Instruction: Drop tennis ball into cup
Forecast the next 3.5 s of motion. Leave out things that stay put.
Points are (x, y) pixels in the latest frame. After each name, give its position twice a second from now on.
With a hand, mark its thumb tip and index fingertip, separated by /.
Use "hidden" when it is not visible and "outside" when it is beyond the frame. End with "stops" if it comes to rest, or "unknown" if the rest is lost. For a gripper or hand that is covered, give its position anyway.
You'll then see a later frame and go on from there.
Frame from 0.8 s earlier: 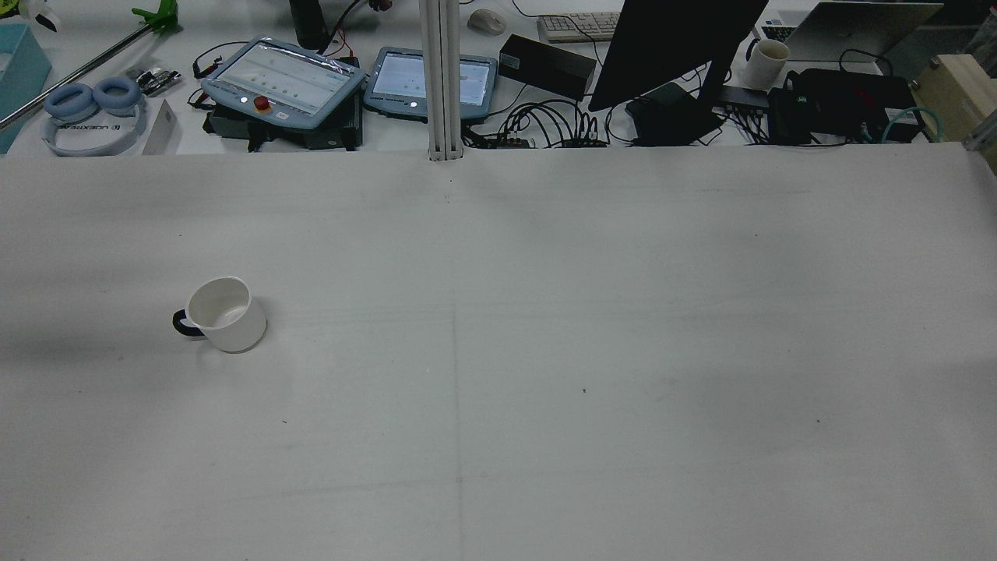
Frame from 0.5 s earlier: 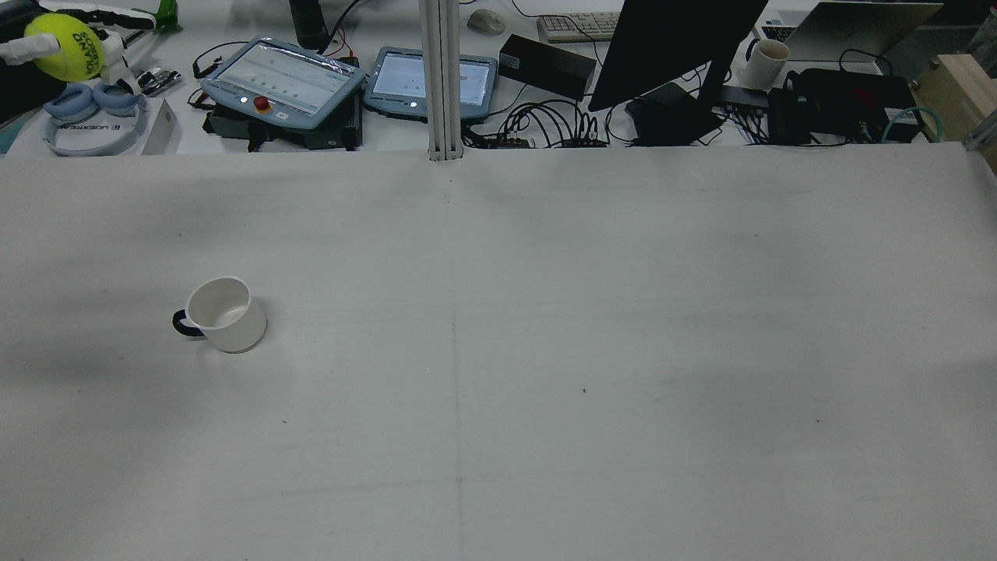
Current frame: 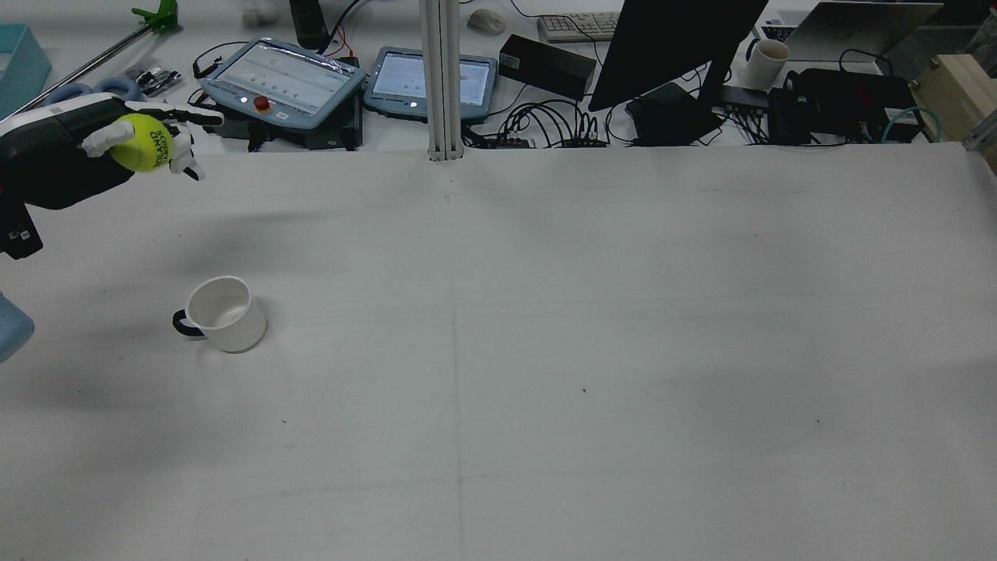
yellow tennis ball: (139, 142) (150, 179) (162, 215) (167, 237) (210, 301) (227, 312) stops
five-fingered robot hand: (131, 129)/(223, 120) (147, 156)/(230, 146) (163, 182)/(237, 172) (174, 199)/(241, 187) (170, 196)/(234, 178) (154, 185)/(234, 168) outside outside

